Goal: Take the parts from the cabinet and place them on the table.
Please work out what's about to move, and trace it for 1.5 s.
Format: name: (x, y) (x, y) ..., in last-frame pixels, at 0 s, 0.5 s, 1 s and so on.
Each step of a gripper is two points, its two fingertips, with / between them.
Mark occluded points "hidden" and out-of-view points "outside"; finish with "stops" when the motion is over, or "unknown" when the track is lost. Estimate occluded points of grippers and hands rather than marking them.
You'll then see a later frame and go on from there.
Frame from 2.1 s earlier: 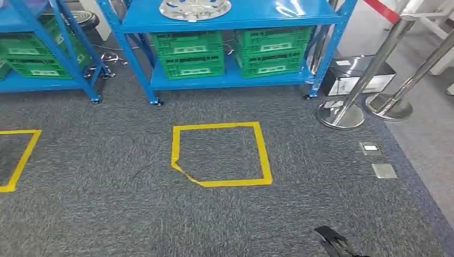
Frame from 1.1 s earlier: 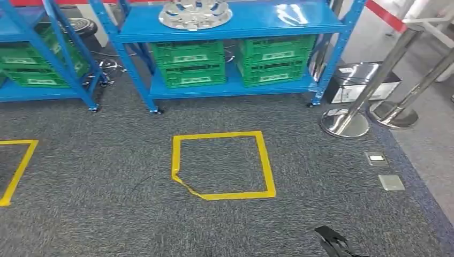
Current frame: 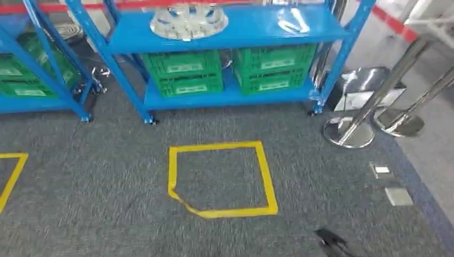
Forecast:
black robot gripper: (319, 229)/(322, 243) (316, 227)/(319, 241) (315, 233)/(318, 246) (314, 239)/(317, 252)

